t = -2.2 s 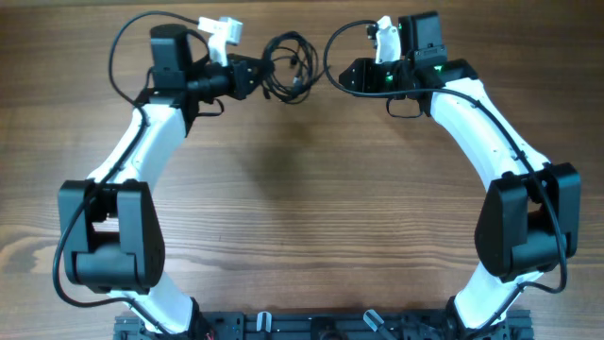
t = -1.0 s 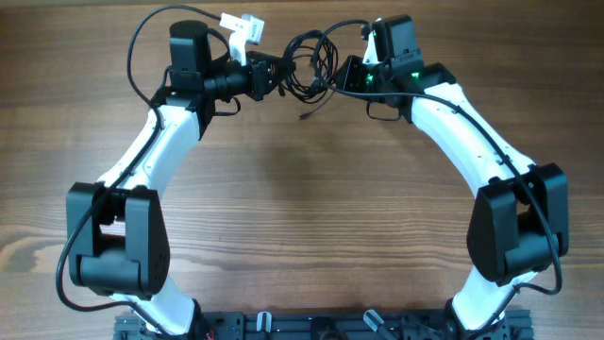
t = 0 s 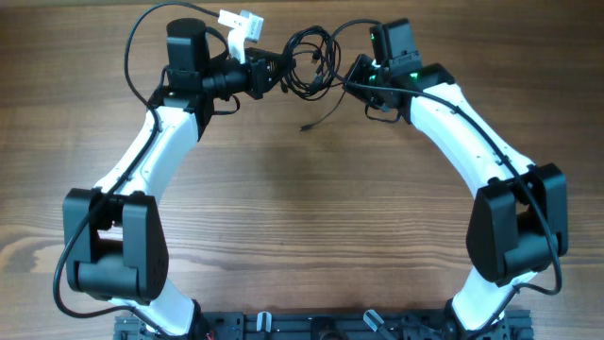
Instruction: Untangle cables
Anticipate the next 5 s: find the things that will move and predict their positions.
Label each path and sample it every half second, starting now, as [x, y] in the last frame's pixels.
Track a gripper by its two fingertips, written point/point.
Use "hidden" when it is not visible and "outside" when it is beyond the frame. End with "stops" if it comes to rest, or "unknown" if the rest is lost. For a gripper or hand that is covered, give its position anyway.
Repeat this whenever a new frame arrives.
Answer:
tangled black cable bundle: [312, 67] [311, 68] [311, 67] [305, 66] [300, 64] [297, 62] [294, 60] stops
robot's left gripper: [294, 62]/[294, 62] [294, 62]/[294, 62] [294, 61]/[294, 62] [292, 61]/[292, 61] [281, 58]/[281, 58] [283, 58]/[283, 58] [283, 56]/[283, 56] [282, 53]/[282, 53] [282, 51]/[282, 51] [281, 49]/[281, 49] [281, 54]/[281, 54]
robot's right gripper: [345, 79]/[358, 87] [344, 89]/[359, 96] [341, 91]/[362, 91] [328, 81]/[347, 76] [345, 81]/[364, 90] [335, 73]/[350, 92] [328, 56]/[338, 82] [303, 62]/[310, 89] [305, 88]/[305, 89] [384, 85]/[384, 85] [364, 92]/[374, 90]

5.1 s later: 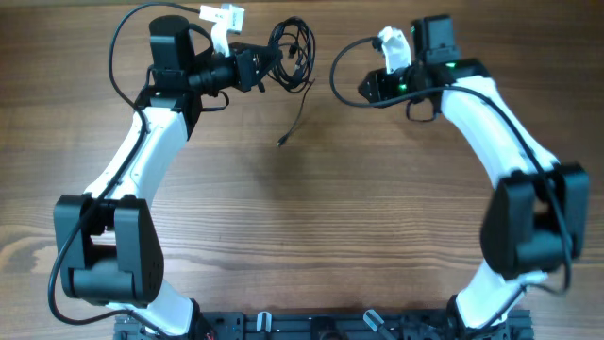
tangled black cable bundle: [292, 61] [294, 52] [301, 38] [303, 40] [306, 41] [303, 42] [291, 46] [290, 56] [302, 60] [379, 89] [334, 69]
robot's left gripper: [281, 54]/[281, 54] [280, 48]/[281, 48] [284, 29]/[284, 29] [284, 30]/[284, 30] [285, 31]/[285, 31] [285, 31]/[285, 31] [269, 40]/[269, 40] [265, 54]/[265, 54] [253, 52]/[261, 54] [240, 52]/[267, 58] [243, 66]/[269, 68]
robot's right gripper: [359, 89]/[372, 85] [343, 105]/[354, 87] [338, 101]/[345, 79] [332, 92]/[340, 69] [327, 82]/[334, 60] [329, 63]/[329, 63] [329, 65]/[330, 64] [345, 42]/[345, 42] [373, 34]/[373, 34] [385, 28]/[385, 28] outside

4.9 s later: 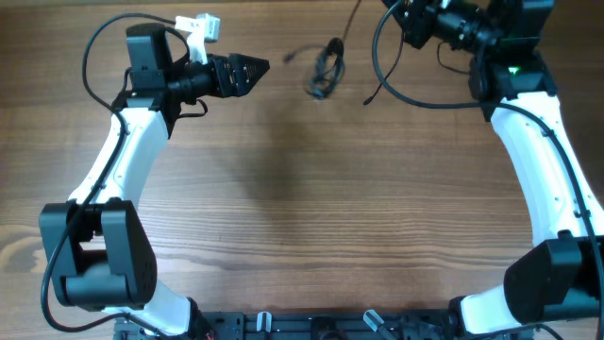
tangled black cable bundle: [330, 66] [360, 91] [348, 97] [360, 109] [361, 107] [351, 105] [354, 104] stops
robot's left gripper: [242, 63]/[268, 66] [289, 79]/[311, 89] [304, 78]/[326, 93] [302, 79]/[325, 93] [301, 83]/[324, 97] [295, 94]/[318, 104] [299, 99]/[322, 110] [302, 96]/[325, 107] [290, 89]/[313, 98] [284, 88]/[306, 96] [286, 89]/[308, 97]
robot's right gripper: outside outside [367, 35]/[368, 35] [390, 46]/[391, 46] [381, 31]/[381, 32] [373, 53]/[373, 53] [383, 63]/[384, 63] [383, 80]/[383, 80] [367, 81]/[389, 83] [373, 77]/[392, 80] [375, 85]/[388, 88]

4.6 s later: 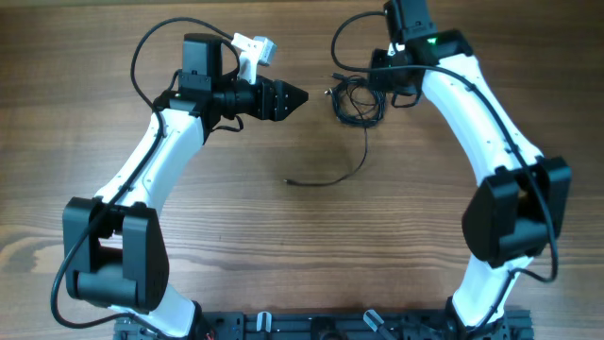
tangled black cable bundle: [357, 108] [357, 108] [357, 108] [357, 107] [358, 106] [361, 105] [376, 102] stops
robot's left gripper: [284, 88]/[306, 96] [286, 89]/[308, 97] [286, 91]/[308, 98] [287, 91]/[308, 99] [288, 91]/[308, 99] [288, 91]/[309, 99] [288, 91]/[309, 99] [287, 91]/[310, 99] [286, 90]/[309, 99] [267, 86]/[296, 91] [263, 86]/[295, 90]
robot's right gripper: [375, 78]/[389, 81] [375, 85]/[389, 89] [378, 93]/[389, 97] [378, 95]/[387, 99] [382, 99]/[383, 99] [386, 78]/[387, 78] [389, 47]/[390, 47] [394, 54]/[409, 59] [387, 60]/[408, 68] [396, 69]/[415, 76] [393, 82]/[406, 87]

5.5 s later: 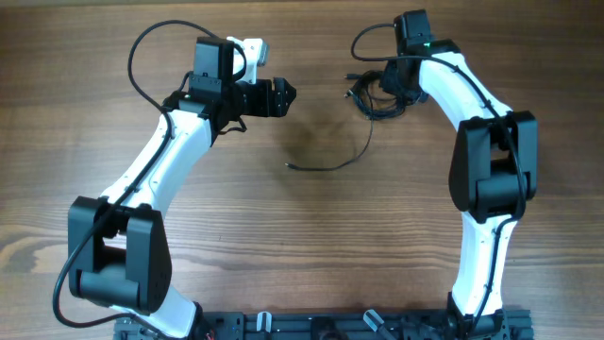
tangled black cable bundle: [376, 102] [368, 101] [362, 100] stops
robot's right gripper: [396, 86]/[403, 89] [397, 87]/[397, 87] [391, 71]/[391, 71] [402, 55]/[407, 56] [397, 56]/[417, 63] [388, 83]/[405, 89] [373, 92]/[385, 97] [377, 92]/[388, 96] [379, 97]/[389, 102] [380, 98]/[381, 98] [375, 66]/[376, 67]

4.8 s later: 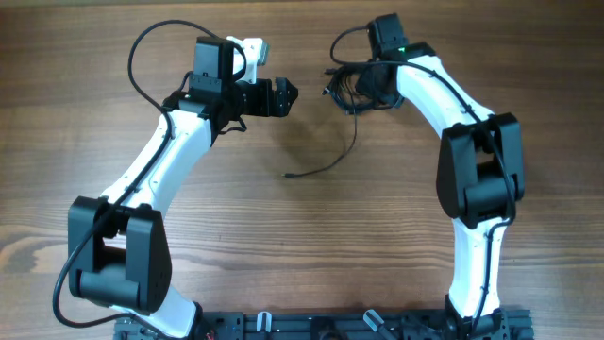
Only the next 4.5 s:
tangled black cable bundle: [355, 97] [367, 99] [369, 88] [368, 84] [343, 91] [348, 94] stops
robot's left gripper: [261, 89]/[297, 92] [262, 89]/[300, 93] [266, 90]/[302, 94] [270, 91]/[305, 96] [285, 85]/[314, 96] [300, 90]/[320, 101] [321, 82]/[335, 96] [329, 88]/[335, 94] [328, 87]/[336, 95] [330, 89]/[332, 90]
robot's right gripper: [374, 90]/[374, 90] [388, 34]/[388, 34] [391, 19]/[391, 19] outside [367, 1]/[367, 1] [359, 1]/[360, 1] [354, 3]/[354, 3] stops

